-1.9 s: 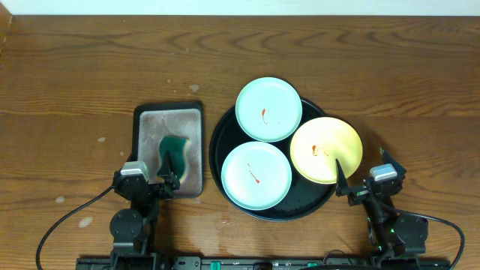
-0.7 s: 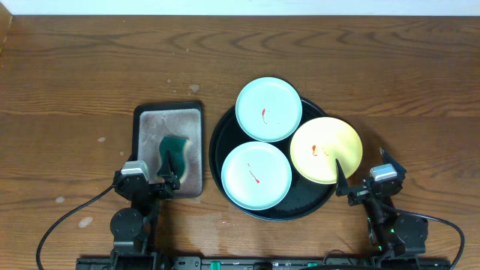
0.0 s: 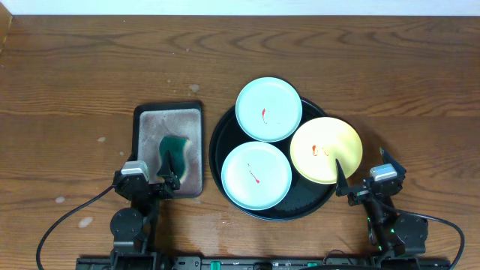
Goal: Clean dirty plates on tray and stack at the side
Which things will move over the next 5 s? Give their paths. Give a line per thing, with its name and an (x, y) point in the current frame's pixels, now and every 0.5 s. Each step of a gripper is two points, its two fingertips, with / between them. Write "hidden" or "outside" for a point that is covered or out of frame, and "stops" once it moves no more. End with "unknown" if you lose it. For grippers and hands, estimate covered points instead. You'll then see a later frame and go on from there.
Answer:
robot's left gripper: (136, 155)/(168, 153) (137, 158)/(168, 155) (137, 161)/(168, 156) (130, 165)/(163, 158) (126, 150)/(160, 142) (141, 150)/(170, 143) (152, 158)/(178, 154) (161, 153)/(184, 151) (165, 159)/(182, 157) (173, 159)/(175, 159) (166, 160)/(181, 158)
robot's right gripper: (338, 160)/(379, 149) (338, 160)/(379, 149) (339, 160)/(380, 151) (342, 149)/(382, 142) (340, 131)/(381, 121) (341, 134)/(381, 128) (344, 133)/(385, 127) stops

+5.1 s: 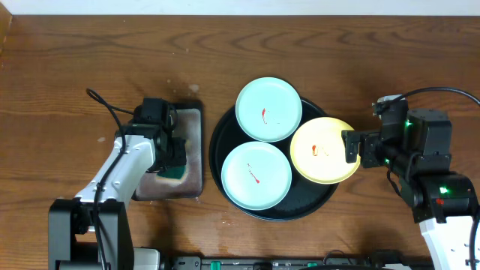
green and yellow sponge: (173, 160) (173, 160) (173, 160) (173, 160) (171, 158) (168, 150) (166, 147) (168, 152) (169, 157) (167, 151) (167, 148)
yellow plate: (326, 150) (326, 150) (326, 150) (326, 150) (326, 150) (326, 150) (326, 150) (326, 150) (326, 150) (319, 149) (314, 150)
robot's left gripper: (165, 161)/(181, 158) (170, 161)/(179, 159) (173, 159)/(174, 158) (161, 151)/(181, 148) (170, 161)/(179, 159) (168, 147)/(170, 147) (163, 143)/(165, 142) (162, 144)/(165, 143) (167, 156)/(169, 156) (166, 152)/(169, 151) (164, 148)/(167, 148)
robot's right gripper: (344, 133)/(385, 127) (344, 133)/(385, 127) (344, 133)/(385, 127) (344, 133)/(385, 127) (344, 133)/(385, 127) (344, 133)/(385, 127) (347, 132)/(388, 127) (347, 140)/(385, 140) (342, 152)/(367, 152) (350, 148)/(352, 148) (347, 151)/(347, 151)

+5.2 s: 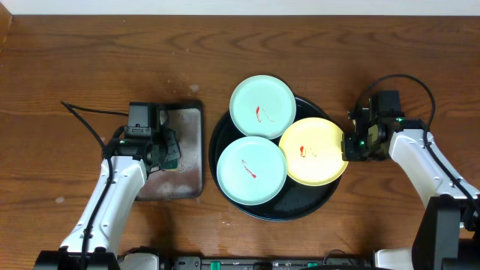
green and yellow sponge: (167, 149) (166, 140) (163, 126) (177, 128) (239, 127) (309, 140) (307, 144) (305, 149) (306, 147) (306, 146) (308, 136)
robot's left gripper: (165, 148)/(167, 148) (165, 141)/(168, 140) (164, 123)/(166, 122) (172, 133)/(175, 132) (244, 128)/(247, 128) (311, 141)/(313, 142) (310, 152)/(312, 153) (307, 150)/(309, 150) (326, 144)/(328, 144) (307, 146)/(309, 147) (318, 141)/(320, 141)

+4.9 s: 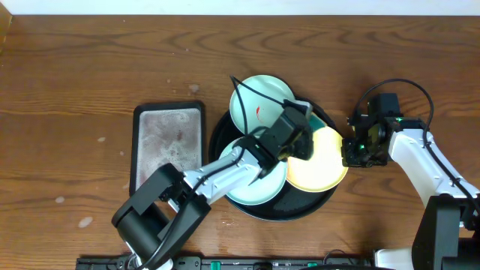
green and yellow sponge: (307, 135) (310, 140) (303, 150) (304, 153) (305, 155) (276, 142) (248, 129) (201, 128) (172, 125) (166, 128) (164, 129)
yellow plate: (313, 158) (313, 158) (313, 162) (313, 163) (313, 164) (313, 164) (313, 164) (307, 163) (321, 142) (319, 120) (311, 106)
mint green plate: (252, 170) (252, 170) (252, 171) (252, 171) (252, 171) (243, 167) (233, 163) stops
robot's left gripper: (311, 138)/(313, 138) (312, 139)/(314, 139) (304, 152)/(306, 152) (315, 143)/(317, 144) (307, 159)/(309, 160) (285, 151)/(287, 151) (249, 129)/(252, 130) (201, 127)/(205, 127) (169, 125)/(173, 123) (162, 127)/(166, 126) (161, 127)/(165, 127)
robot's right gripper: (347, 160)/(347, 160) (347, 160)/(347, 160) (346, 161)/(346, 161) (346, 161)/(346, 161) (346, 161)/(346, 161) (343, 154)/(347, 154) (340, 154)/(348, 154) (340, 160)/(340, 160) (355, 136)/(355, 136) (361, 106)/(361, 106) (335, 92)/(335, 92)

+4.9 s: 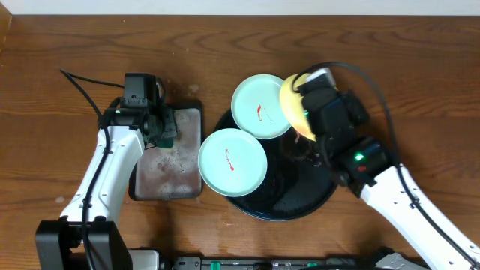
yellow plate: (311, 107) (309, 103) (312, 106) (360, 101) (388, 118) (399, 127) stops
mint green plate: (233, 163) (233, 163) (233, 163) (233, 163) (233, 163) (233, 163) (233, 163) (233, 163) (233, 163) (236, 162) (254, 157)
robot's right gripper: (340, 93)/(340, 93) (331, 87)/(331, 87) (346, 96)/(346, 96) (397, 110)/(397, 110) (420, 138)/(420, 138) (423, 146)/(427, 152) (395, 127)/(409, 141) (310, 123)/(329, 121) (264, 160)/(280, 155) (260, 165)/(267, 163) (281, 148)/(281, 148)

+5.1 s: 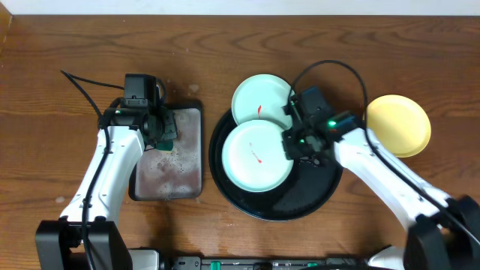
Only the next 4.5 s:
green and yellow sponge: (164, 131) (164, 131) (164, 131) (166, 139) (167, 148) (169, 152) (170, 151) (169, 154) stops
mint green plate: (258, 156) (269, 166) (271, 171) stops
robot's left gripper: (161, 130)/(165, 129) (161, 130)/(165, 129) (161, 130)/(165, 129) (159, 130)/(167, 129) (162, 147)/(173, 145) (158, 148)/(178, 145) (156, 160)/(179, 156) (164, 164)/(175, 162) (159, 164)/(178, 160) (155, 148)/(177, 144)
robot's right gripper: (290, 146)/(290, 146) (304, 157)/(304, 157) (298, 163)/(305, 161) (301, 162)/(301, 162) stops

